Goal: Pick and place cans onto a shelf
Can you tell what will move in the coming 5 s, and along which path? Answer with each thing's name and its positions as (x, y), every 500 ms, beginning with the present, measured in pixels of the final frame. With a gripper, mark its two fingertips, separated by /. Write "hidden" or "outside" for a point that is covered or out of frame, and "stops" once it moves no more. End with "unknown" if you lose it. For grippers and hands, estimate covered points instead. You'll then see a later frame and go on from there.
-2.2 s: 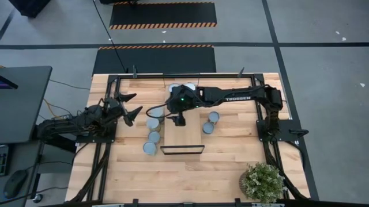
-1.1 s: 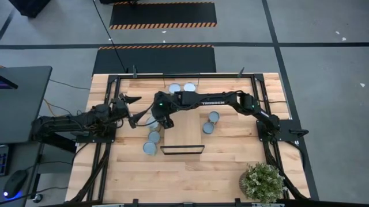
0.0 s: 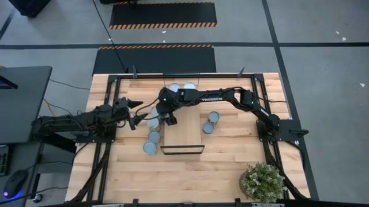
tall can with purple label: (157, 113) (157, 111) (158, 108) hidden hidden hidden (174, 106) stops
robot's left gripper: (143, 102)/(148, 113) (143, 103)/(148, 113) (139, 94)/(146, 105) (137, 91)/(145, 104) (137, 91)/(145, 104) (137, 91)/(145, 104) (137, 91)/(145, 104) (137, 91)/(145, 104) (138, 91)/(145, 104) (138, 92)/(146, 105) (142, 98)/(147, 111)
robot's right gripper: (161, 119)/(158, 107) (158, 115)/(156, 105) (160, 113)/(158, 102) (166, 114)/(166, 103) (170, 112)/(172, 101) (173, 112)/(178, 101) (172, 112)/(178, 102) (172, 109)/(178, 99) (173, 110)/(180, 99) (173, 113)/(178, 100) (166, 124)/(167, 109)

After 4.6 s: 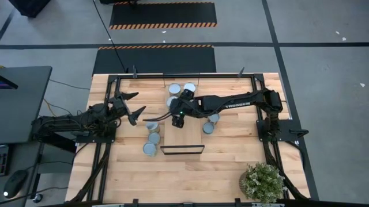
tall can with yellow-green label: (153, 125) (153, 125) (153, 125) (153, 125) (153, 125) (154, 125) (154, 124) (155, 123) (164, 121) (182, 118) (191, 107)
robot's left gripper: (139, 93)/(146, 106) (143, 99)/(147, 112) (145, 113)/(147, 125) (143, 119)/(146, 132) (142, 120)/(146, 132) (149, 118)/(153, 130) (152, 119)/(156, 130) (152, 119)/(155, 129) (159, 112)/(162, 123) (181, 112)/(183, 124) (190, 101)/(193, 111)
robot's right gripper: (172, 114)/(177, 100) (165, 123)/(166, 108) (173, 118)/(174, 102) (176, 120)/(175, 105) (176, 122)/(175, 106) (176, 122)/(175, 107) (176, 123)/(175, 108) (179, 121)/(178, 106) (186, 113)/(186, 98) (199, 106)/(200, 91) (203, 98)/(205, 82)

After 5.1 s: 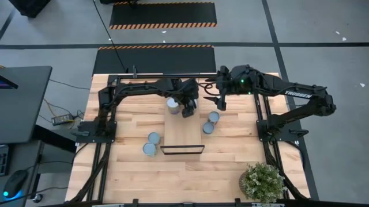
robot's left gripper: (189, 100)/(192, 110) (188, 99)/(191, 112) (187, 96)/(190, 110) (186, 94)/(189, 108) (182, 92)/(185, 107) (169, 101)/(172, 116) (166, 95)/(168, 109) (166, 91)/(170, 104) (158, 110)/(161, 124) (143, 132)/(147, 146) (142, 129)/(147, 144)
robot's right gripper: (203, 97)/(205, 82) (203, 97)/(205, 82) (203, 97)/(205, 82) (203, 97)/(205, 82) (204, 99)/(205, 84) (202, 111)/(201, 96) (200, 112)/(199, 97) (200, 112)/(199, 97) (201, 115)/(201, 100) stops

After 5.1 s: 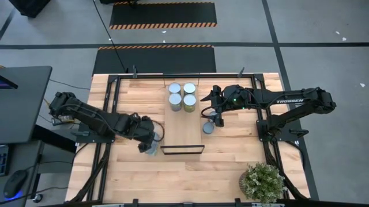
short silver can: (154, 139) hidden hidden hidden hidden hidden hidden hidden hidden (169, 122) (172, 120)
robot's left gripper: (143, 126)/(149, 140) (149, 122)/(155, 135) (152, 124)/(158, 137) (153, 129)/(159, 141) (152, 130)/(159, 142) (152, 130)/(158, 142) (152, 132)/(157, 141) (152, 129)/(156, 138) (157, 120)/(160, 130) (169, 116)/(171, 126) (171, 113)/(173, 123)

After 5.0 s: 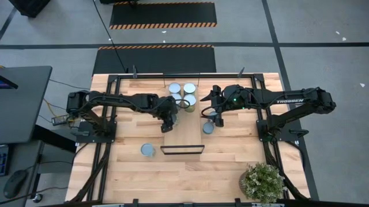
robot's left gripper: (171, 113)/(173, 123) (172, 114)/(174, 125) (173, 114)/(174, 125) (172, 114)/(173, 125) (172, 114)/(173, 125) (172, 114)/(173, 125) (170, 114)/(172, 128) (166, 112)/(167, 125) (161, 110)/(164, 124) (162, 101)/(167, 114) (163, 106)/(166, 120)

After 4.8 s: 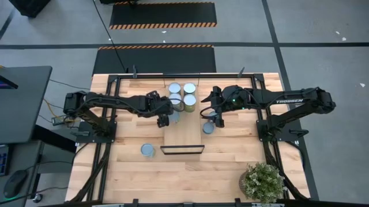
short can with red label: (213, 117) (213, 117) (213, 117) (213, 117) (213, 117) (213, 117) (213, 117) (213, 117) (212, 117) (202, 119) (196, 118)
robot's left gripper: (161, 101)/(166, 114) (166, 104)/(170, 118) (162, 102)/(167, 115) (161, 105)/(165, 119) (161, 105)/(165, 120) (158, 107)/(161, 122) (158, 112)/(161, 127) (157, 112)/(160, 127) (155, 110)/(158, 126) (147, 108)/(153, 122) (147, 111)/(153, 125)
robot's right gripper: (202, 118)/(201, 103) (200, 119)/(199, 105) (202, 120)/(201, 106) (210, 117)/(213, 105) (210, 120)/(213, 108) (210, 117)/(213, 105) (209, 121)/(211, 109) (210, 121)/(212, 111) (208, 120)/(210, 110) (199, 123)/(200, 113) (191, 122)/(192, 112)

